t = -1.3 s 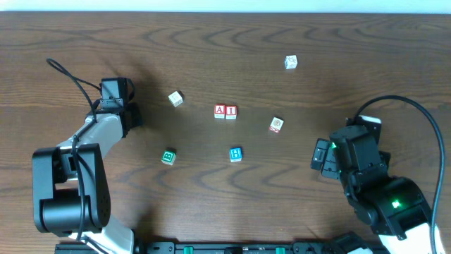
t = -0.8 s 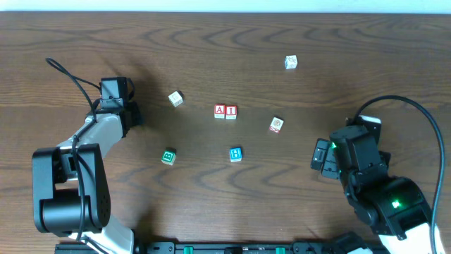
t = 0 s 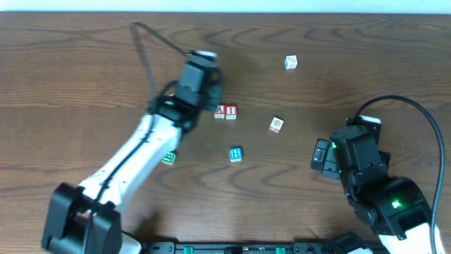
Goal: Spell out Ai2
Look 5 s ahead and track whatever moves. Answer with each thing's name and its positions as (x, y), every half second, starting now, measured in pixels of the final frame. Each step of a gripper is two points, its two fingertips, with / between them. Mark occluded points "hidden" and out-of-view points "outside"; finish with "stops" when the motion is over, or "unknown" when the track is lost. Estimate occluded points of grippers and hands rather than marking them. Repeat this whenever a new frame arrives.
left gripper: (196, 100)/(208, 102) (213, 105)/(225, 106) (229, 110)/(241, 111) (236, 111)/(248, 112) (236, 111)/(248, 111) (236, 112)/(248, 112) (236, 112)/(248, 112) (236, 112)/(248, 112) (235, 112)/(249, 112) (232, 103)/(248, 104) (229, 93)/(246, 94)

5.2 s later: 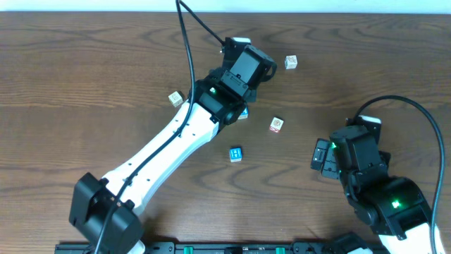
left gripper: (228, 88)/(245, 90) (161, 107)/(180, 107) (111, 150)/(133, 150) (76, 151)/(96, 143) (92, 166)/(115, 157) (106, 176)/(133, 169) (111, 179)/(141, 175) stops
right gripper: (326, 150)/(369, 157) (326, 150)/(369, 157) (326, 150)/(369, 157) (326, 150)/(369, 157) (326, 150)/(369, 157) (326, 150)/(369, 157) (326, 150)/(369, 157) (326, 150)/(369, 157) (336, 156)/(375, 166) (347, 162)/(381, 175) (332, 166)/(366, 175)

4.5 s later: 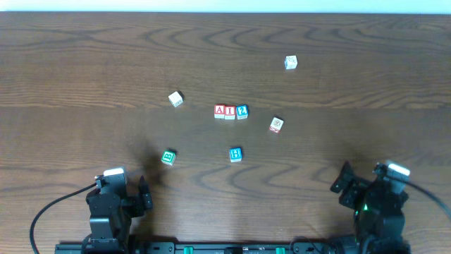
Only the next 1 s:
right gripper: (347, 162)/(381, 175) (332, 166)/(366, 175) (317, 171)/(352, 174)

